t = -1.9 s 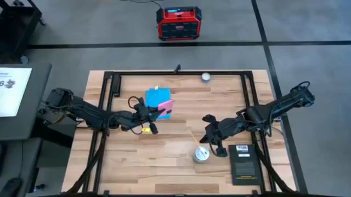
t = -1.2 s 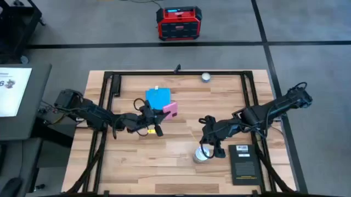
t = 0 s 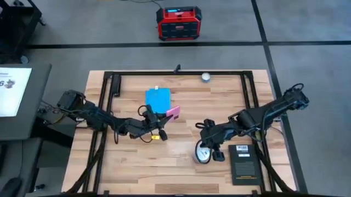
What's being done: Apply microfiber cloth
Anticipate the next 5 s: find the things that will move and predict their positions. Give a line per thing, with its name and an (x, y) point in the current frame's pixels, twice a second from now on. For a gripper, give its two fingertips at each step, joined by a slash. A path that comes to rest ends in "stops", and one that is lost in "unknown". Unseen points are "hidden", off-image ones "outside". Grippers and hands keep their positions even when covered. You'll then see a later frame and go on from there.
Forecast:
pink smartphone: (173, 114) (173, 114) (173, 114) (168, 115) (164, 119) (160, 120) (161, 125) (163, 127) (166, 122) (168, 118) (170, 113)
left gripper: (173, 115)/(172, 113) (173, 115)/(172, 114) (173, 115)/(172, 114) (169, 117)/(167, 115) (164, 121)/(163, 119) (160, 122)/(158, 120) (161, 128)/(159, 125) (164, 129)/(162, 127) (166, 124)/(164, 122) (168, 120)/(166, 117) (169, 115)/(167, 113)
right gripper: (201, 147)/(200, 146) (200, 146)/(200, 145) (199, 147)/(199, 146) (199, 148)/(198, 146) (201, 148)/(200, 147) (200, 146)/(199, 145) (197, 150)/(197, 149) (195, 153)/(194, 152) (192, 150)/(191, 149) (190, 147)/(189, 146) (192, 145)/(191, 143)

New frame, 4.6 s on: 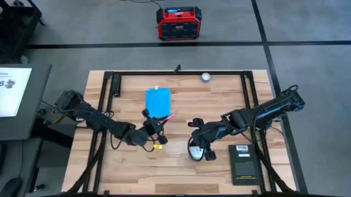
pink smartphone: (169, 117) (170, 112) (170, 108) (167, 110) (166, 111) (168, 112) (176, 115) stops
left gripper: (168, 119)/(167, 116) (170, 114)/(168, 112) (170, 111)/(168, 109) (167, 112)/(165, 110) (166, 113)/(164, 111) (168, 114)/(166, 112) (176, 116)/(174, 114) stops
right gripper: (189, 146)/(189, 145) (193, 144)/(192, 143) (194, 141)/(194, 140) (194, 141)/(194, 140) (196, 141)/(195, 140) (197, 142)/(196, 140) (197, 143)/(196, 142) stops

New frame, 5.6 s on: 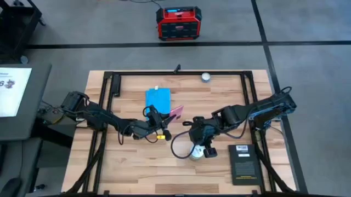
pink smartphone: (176, 114) (176, 114) (176, 114) (172, 112) (167, 110) (162, 108) (155, 108) (147, 108) (147, 104) (144, 101) (142, 99)
left gripper: (176, 115)/(174, 113) (176, 115)/(174, 113) (176, 115)/(174, 113) (173, 114)/(170, 112) (167, 112)/(165, 110) (162, 111)/(160, 109) (155, 111)/(153, 108) (147, 110)/(145, 108) (147, 107)/(145, 104) (144, 104)/(142, 101) (141, 101)/(139, 99)
right gripper: (195, 144)/(194, 143) (195, 144)/(194, 143) (195, 144)/(194, 143) (192, 140)/(191, 138) (189, 134)/(188, 133) (185, 129)/(185, 127) (191, 119)/(190, 118) (196, 110)/(196, 109) (187, 108)/(186, 106) (175, 110)/(173, 106) (169, 106)/(167, 102)

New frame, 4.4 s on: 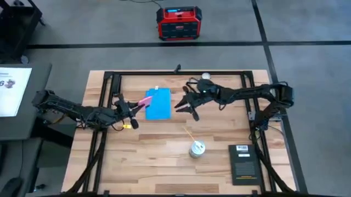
blue microfiber cloth: (158, 103) (158, 103) (158, 103) (158, 103) (158, 103) (157, 103) (158, 103) (157, 114) (153, 113) (146, 110) (146, 109)
right gripper: (176, 111)/(174, 107) (169, 106)/(168, 101) (168, 109)/(166, 104) (166, 112)/(164, 106) (165, 115)/(163, 108) (166, 117)/(163, 111) (166, 114)/(165, 112) (163, 114)/(162, 113) (157, 105)/(157, 103) (151, 100)/(150, 98) (150, 98)/(149, 96)

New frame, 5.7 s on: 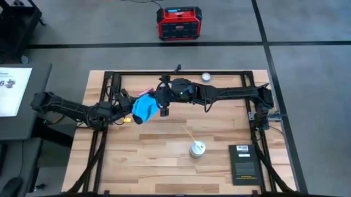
pink smartphone: (146, 95) (145, 94) (144, 94) (147, 96) (144, 94) (142, 93) (141, 92) hidden hidden (145, 102) (145, 102)
blue microfiber cloth: (145, 108) (145, 108) (146, 107) (148, 110) (147, 109) (147, 107) (149, 104) (159, 100) (175, 97) (192, 94) (202, 105)
right gripper: (149, 95)/(148, 94) (149, 95)/(149, 93) (150, 92)/(149, 91) (153, 99)/(152, 97) (152, 97)/(152, 96) (150, 95)/(150, 93) (149, 89)/(148, 88) (158, 86)/(157, 84) (177, 84)/(176, 82) (196, 82)/(195, 80) (205, 101)/(205, 100)

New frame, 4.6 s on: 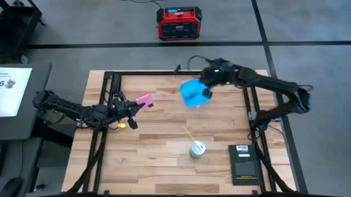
pink smartphone: (145, 102) (145, 102) (145, 103) (146, 107) (149, 106) (151, 105) (154, 106) (156, 112) (158, 117) (159, 119) (160, 118)
blue microfiber cloth: (195, 93) (204, 108) (199, 119) stops
left gripper: (145, 103)/(143, 102) (146, 104)/(144, 102) (146, 105)/(144, 103) (146, 109)/(145, 108) (149, 107)/(148, 107) (152, 106)/(151, 107) (154, 107)/(153, 109) (157, 114)/(156, 116) (158, 119)/(157, 120) (160, 121)/(159, 122) (161, 120)/(160, 122)
right gripper: (200, 82)/(199, 80) (207, 106)/(206, 105) (191, 124)/(191, 119) (184, 116)/(183, 111) (180, 118)/(179, 113) (177, 119)/(176, 115) (175, 120)/(174, 116) (176, 118)/(174, 114) (174, 120)/(172, 116) (168, 124)/(166, 120) (165, 123)/(163, 119)

